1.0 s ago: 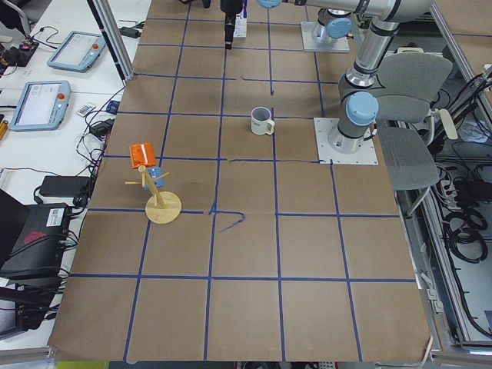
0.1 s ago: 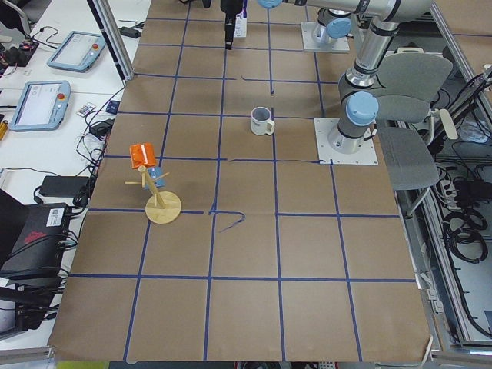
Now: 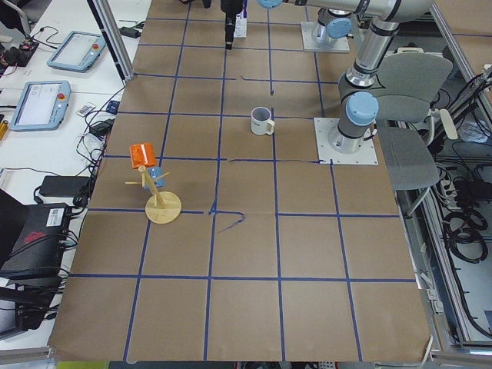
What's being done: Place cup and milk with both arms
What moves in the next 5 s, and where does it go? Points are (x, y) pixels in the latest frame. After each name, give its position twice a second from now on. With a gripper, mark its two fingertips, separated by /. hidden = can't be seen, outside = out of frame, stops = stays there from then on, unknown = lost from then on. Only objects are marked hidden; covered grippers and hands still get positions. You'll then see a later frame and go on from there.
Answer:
white mug: (262, 121) (262, 121) (262, 121) (262, 121) (262, 121) (258, 111) (256, 83) (256, 74) stops
left gripper: (228, 50)/(229, 45) (239, 65)/(239, 60) (250, 80)/(249, 75) (254, 99)/(254, 94) (259, 118)/(258, 113) (255, 103)/(255, 100) (253, 75)/(253, 72) (250, 62)/(250, 59) (245, 55)/(245, 51) (240, 49)/(240, 44) (242, 44)/(242, 39)
right gripper: (207, 8)/(207, 5) outside outside outside outside outside outside outside outside outside (233, 8)/(233, 5)

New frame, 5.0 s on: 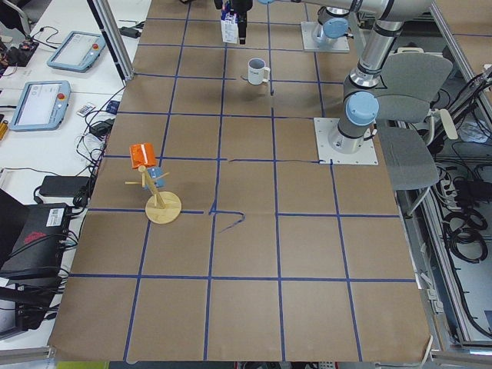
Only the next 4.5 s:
blue and white milk carton: (231, 23) (242, 42) (245, 49) (249, 50) (252, 51) stops
left gripper: (242, 44)/(242, 39) (236, 51)/(237, 46) stops
right gripper: (233, 8)/(233, 5) (246, 27)/(246, 23) (249, 34)/(249, 30) (252, 36)/(252, 32) (255, 36)/(255, 32) (257, 38)/(257, 34) (258, 41)/(258, 35) outside outside outside

